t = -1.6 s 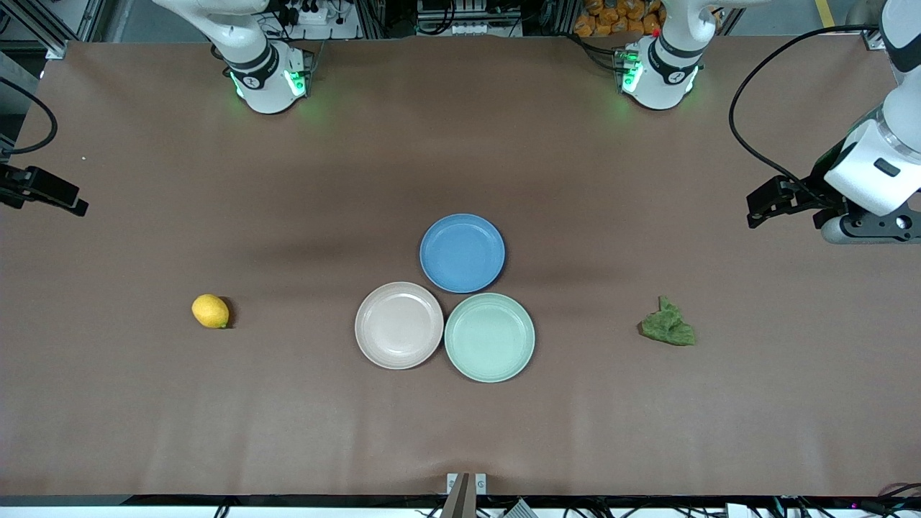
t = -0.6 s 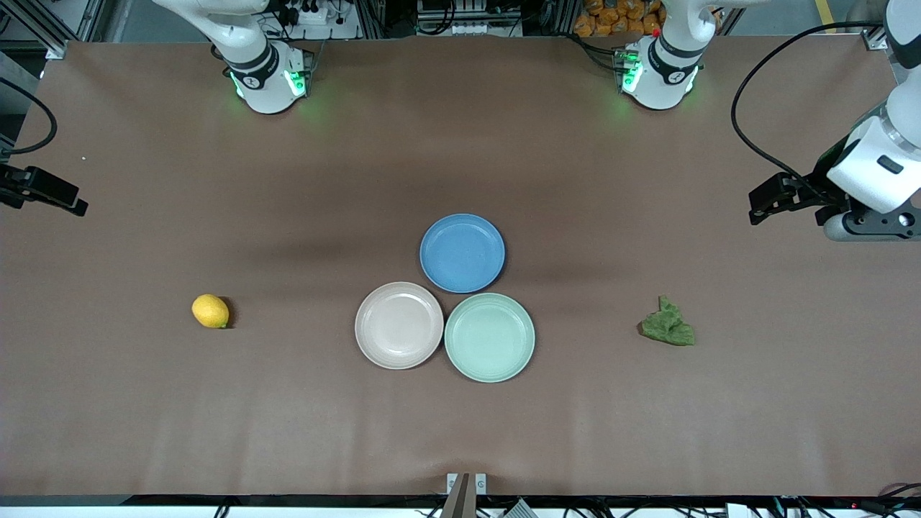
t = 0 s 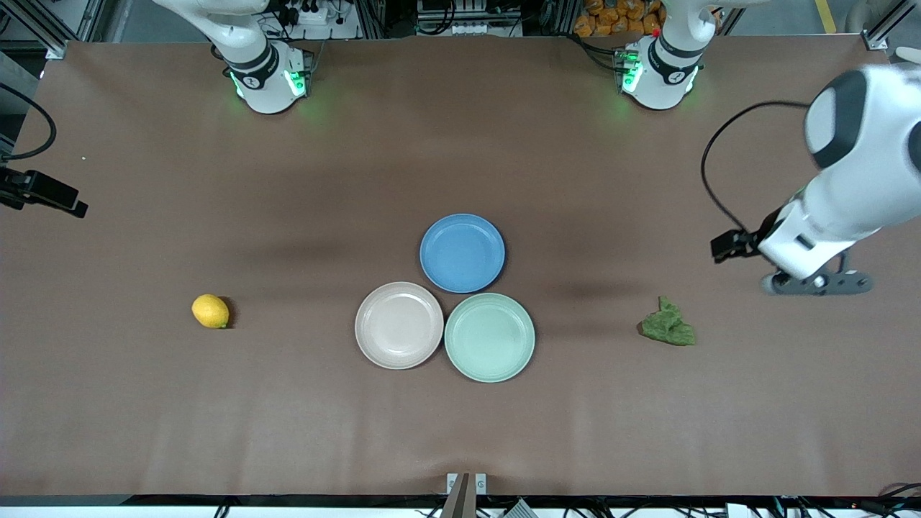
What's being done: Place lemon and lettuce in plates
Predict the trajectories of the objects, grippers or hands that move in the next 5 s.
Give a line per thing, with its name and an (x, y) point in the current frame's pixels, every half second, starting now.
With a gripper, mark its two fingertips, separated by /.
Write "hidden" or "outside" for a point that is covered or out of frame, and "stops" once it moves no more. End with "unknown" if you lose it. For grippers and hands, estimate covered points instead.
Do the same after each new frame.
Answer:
green lettuce leaf: (668, 325) (668, 325) (668, 325) (668, 325) (670, 326) (673, 336) (652, 342) (597, 333) (524, 307) (487, 310) (494, 323)
robot's left gripper: (718, 258)/(770, 258) (691, 296)/(736, 296) (667, 315)/(706, 315) (662, 319)/(700, 319) (660, 321)/(687, 321) (672, 333)/(674, 333) (653, 338)/(655, 338) (596, 327)/(597, 327) (520, 298)/(521, 298) (481, 301)/(483, 301) (480, 311)/(506, 312)
robot's right gripper: (27, 204)/(83, 211) (38, 220)/(92, 227) (89, 260)/(136, 267) (133, 286)/(175, 292) (154, 297)/(194, 302) (175, 309)/(213, 313) (185, 312)/(221, 315) (187, 316)/(223, 318) (191, 316)/(227, 318) (193, 316)/(227, 318) (200, 317)/(226, 319)

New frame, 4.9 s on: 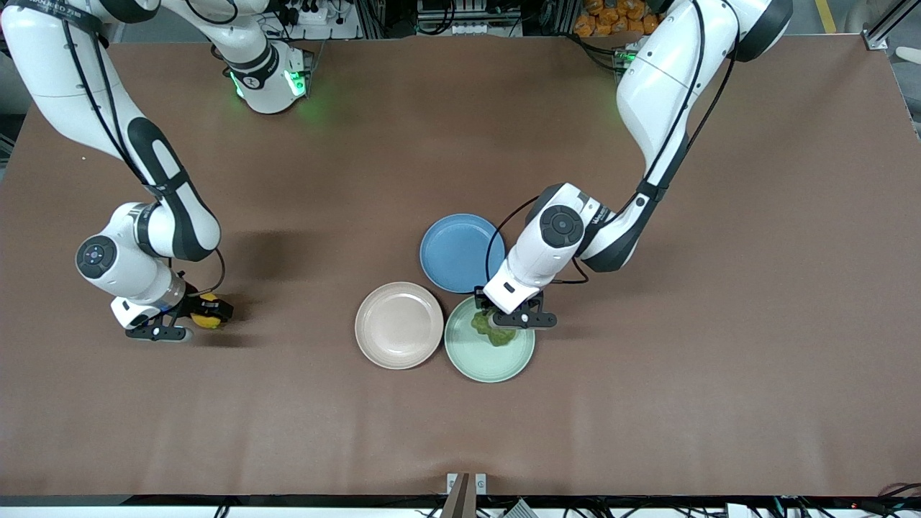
yellow lemon: (207, 311) (216, 314) (224, 318) (233, 321) (276, 319) (323, 319) (364, 319) (387, 324) (393, 324) stops
robot's left gripper: (483, 311)/(503, 311) (477, 321)/(518, 323) (538, 323)/(585, 323) (653, 297)/(709, 298) (744, 260)/(804, 259) (778, 244)/(833, 239) (751, 225)/(808, 224) (745, 217)/(803, 216) (732, 202)/(789, 201) stops
robot's right gripper: (199, 317)/(226, 318) (200, 317)/(226, 318) (195, 320)/(222, 321) (228, 324)/(254, 329) (270, 323)/(295, 332) (329, 319)/(354, 330) (357, 321)/(382, 331) (379, 323)/(404, 332) (384, 322)/(410, 331) stops

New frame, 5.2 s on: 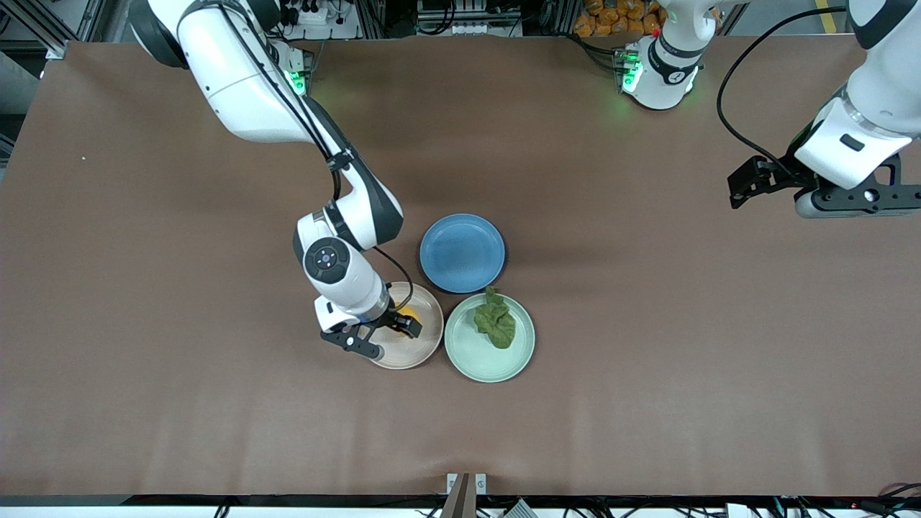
robot's left gripper: (735, 204)/(793, 203) (768, 208)/(828, 205) (767, 209)/(826, 206) (767, 209)/(826, 206) (767, 209)/(826, 206) (765, 207)/(823, 204) (764, 207)/(822, 204) (758, 212)/(815, 209) stops
robot's right gripper: (377, 321)/(412, 333) (344, 324)/(382, 335) (296, 333)/(336, 339) (230, 332)/(273, 336) (185, 325)/(228, 332) (133, 311)/(177, 321) (103, 293)/(149, 305) (59, 265)/(109, 275) (32, 230)/(85, 240) (21, 211)/(78, 217) (31, 206)/(87, 211)

